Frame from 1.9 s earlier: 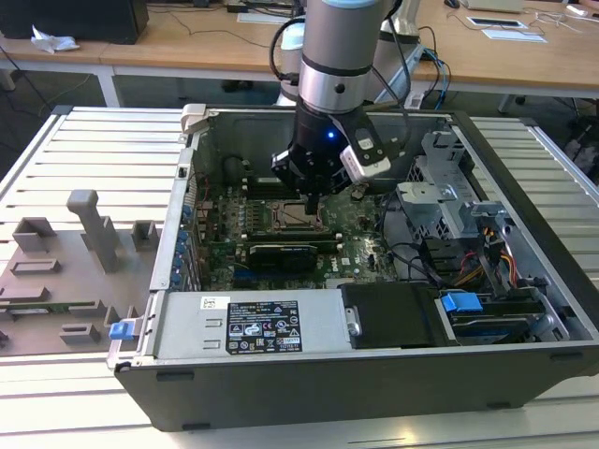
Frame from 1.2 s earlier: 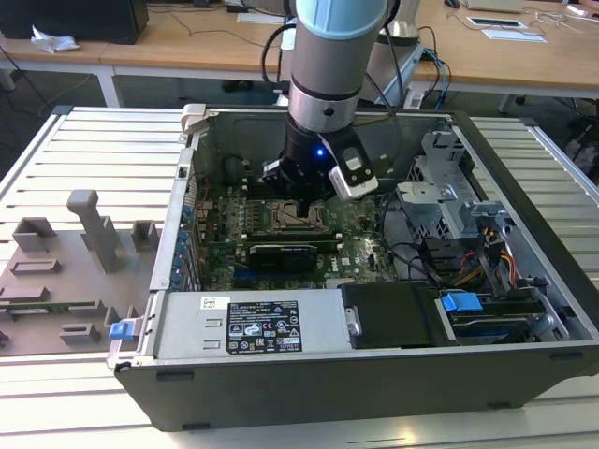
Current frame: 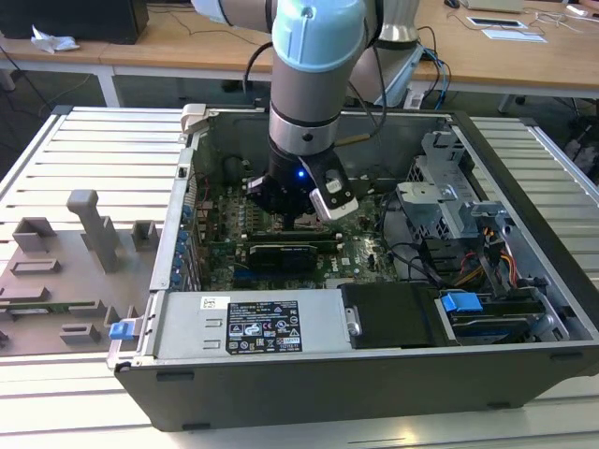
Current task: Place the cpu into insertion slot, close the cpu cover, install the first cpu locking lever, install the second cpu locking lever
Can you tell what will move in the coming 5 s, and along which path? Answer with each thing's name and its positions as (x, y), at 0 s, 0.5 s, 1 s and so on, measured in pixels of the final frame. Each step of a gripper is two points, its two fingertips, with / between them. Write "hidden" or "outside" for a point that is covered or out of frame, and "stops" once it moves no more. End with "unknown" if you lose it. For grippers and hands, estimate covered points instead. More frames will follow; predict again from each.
gripper: (289, 226)/(288, 226) (285, 231)/(285, 231) (282, 235)/(281, 235) (278, 234)/(278, 234) (268, 234)/(268, 234) (268, 229)/(268, 229) (268, 219)/(268, 219) (269, 206)/(268, 206) (269, 201)/(268, 201) (285, 201)/(285, 201) (304, 201)/(304, 201)

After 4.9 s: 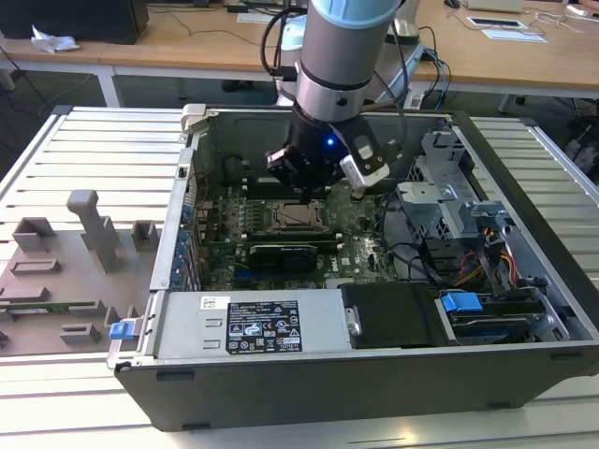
gripper: (302, 201)/(302, 201) (305, 206)/(305, 206) (305, 214)/(305, 214) (305, 218)/(304, 218) (304, 222)/(304, 222) (304, 226)/(303, 226) (303, 228)/(303, 228) (303, 228)/(302, 228) (298, 227)/(297, 227) (284, 228)/(284, 228) (279, 231)/(279, 231)

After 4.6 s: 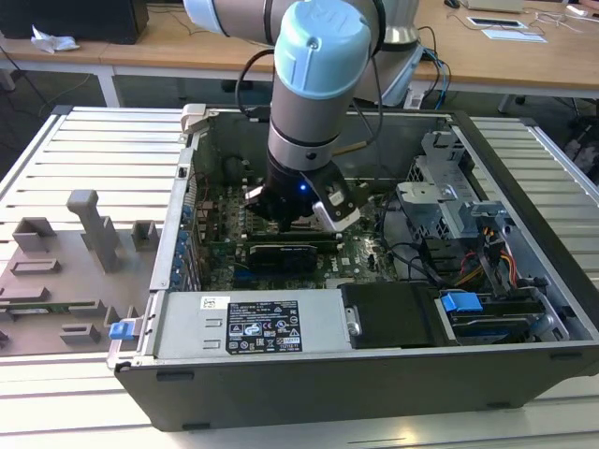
gripper: (283, 229)/(283, 229) (277, 231)/(277, 231) (272, 233)/(272, 233) (270, 232)/(270, 232) (269, 232)/(268, 232) (268, 232)/(268, 233) (268, 232)/(268, 232) (269, 232)/(268, 232) (275, 222)/(274, 222) (288, 218)/(287, 218) (293, 223)/(293, 223)

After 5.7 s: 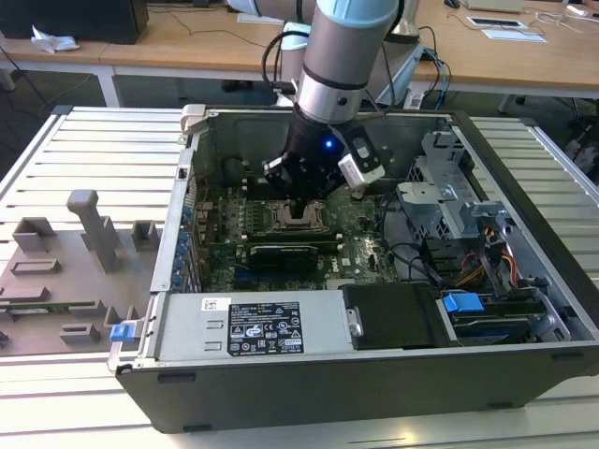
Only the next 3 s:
gripper: (296, 216)/(296, 216) (297, 206)/(297, 206) (304, 206)/(304, 206) (307, 203)/(306, 203) (306, 196)/(305, 196) (307, 189)/(306, 189) (308, 184)/(307, 184)

